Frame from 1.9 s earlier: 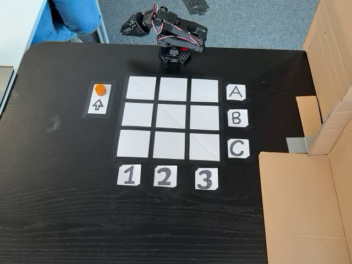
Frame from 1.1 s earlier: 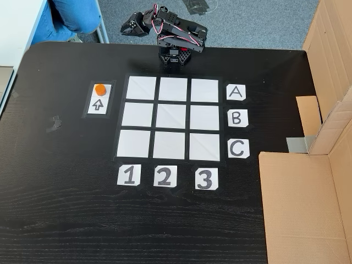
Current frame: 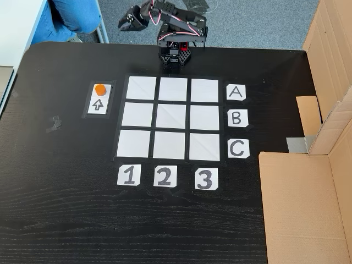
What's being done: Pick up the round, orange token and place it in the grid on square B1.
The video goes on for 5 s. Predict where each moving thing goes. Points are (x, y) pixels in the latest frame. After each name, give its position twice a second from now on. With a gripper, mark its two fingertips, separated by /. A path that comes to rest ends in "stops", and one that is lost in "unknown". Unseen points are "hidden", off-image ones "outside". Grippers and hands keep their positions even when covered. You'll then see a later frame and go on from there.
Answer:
round orange token: (100, 90) (100, 90) (100, 90) (100, 90) (100, 90) (100, 90) (100, 90) (100, 90) (100, 90) (100, 88) (96, 79)
gripper: (120, 31)/(120, 30) (111, 24)/(112, 23) (106, 30)/(107, 15) (110, 44)/(106, 26) (109, 57)/(102, 40) (108, 68)/(99, 51) (112, 80)/(101, 63) (111, 88)/(101, 71) (111, 89)/(101, 72) (108, 90)/(106, 86) (102, 83)/(100, 78)

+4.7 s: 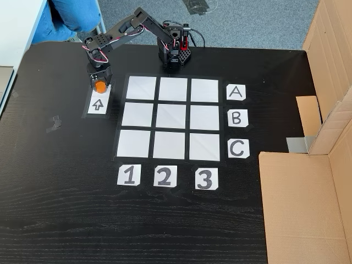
round orange token: (101, 87) (95, 74) (102, 62) (120, 77) (129, 89) (133, 100) (136, 106) stops
gripper: (107, 89)/(105, 84) (100, 75)/(97, 71) (110, 66)/(106, 62) (131, 79)/(126, 76) (139, 90)/(133, 87) (141, 100)/(136, 97) (142, 105)/(137, 102) (143, 107)/(138, 103) (142, 106)/(126, 93) (142, 98)/(117, 77) (122, 68)/(106, 44)

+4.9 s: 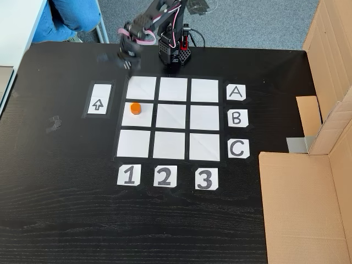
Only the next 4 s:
gripper: (130, 78)/(111, 56) (109, 35)/(110, 16) (119, 34)/(119, 34) stops

